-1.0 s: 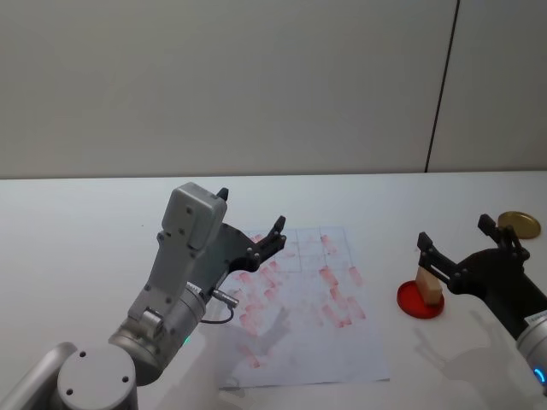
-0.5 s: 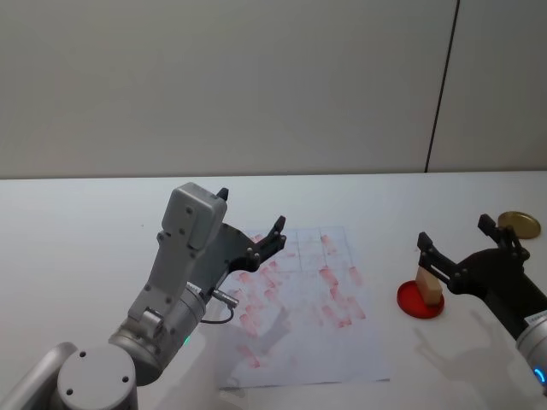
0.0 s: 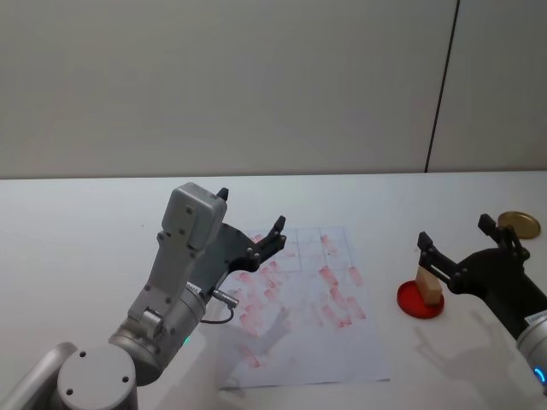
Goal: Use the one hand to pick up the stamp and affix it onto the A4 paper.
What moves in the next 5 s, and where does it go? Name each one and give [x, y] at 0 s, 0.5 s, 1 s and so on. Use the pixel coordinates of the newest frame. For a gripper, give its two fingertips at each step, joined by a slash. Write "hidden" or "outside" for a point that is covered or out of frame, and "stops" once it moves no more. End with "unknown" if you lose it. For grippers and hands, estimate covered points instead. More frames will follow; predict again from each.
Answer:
wooden block stamp: [429, 285] [429, 285] [429, 285] [426, 284] [427, 285] [428, 285] [430, 284] [423, 276] [388, 278] [342, 302] [313, 329]
robot's right gripper: [420, 240]/[476, 222] [429, 239]/[485, 223] [441, 253]/[496, 238] [425, 271]/[478, 256] [405, 286]/[455, 272] [402, 288]/[440, 278] [417, 281]/[433, 277] [416, 274]/[427, 271] [379, 274]/[390, 269] [328, 299]/[338, 292] [302, 333]/[311, 324]

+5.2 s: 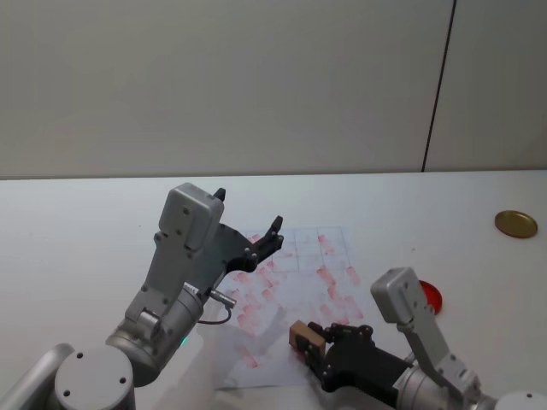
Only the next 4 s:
wooden block stamp: [307, 339] [306, 345] [308, 343] [317, 298] [359, 277] [398, 267] [425, 273] [432, 277] [425, 283]
robot's right gripper: [300, 342]/[309, 333] [299, 350]/[308, 342] [298, 347]/[307, 339] [309, 300]/[318, 292] [348, 269]/[358, 262] [390, 267]/[401, 262] [418, 275]/[429, 270] [425, 273]/[436, 269] [413, 278]/[426, 273]

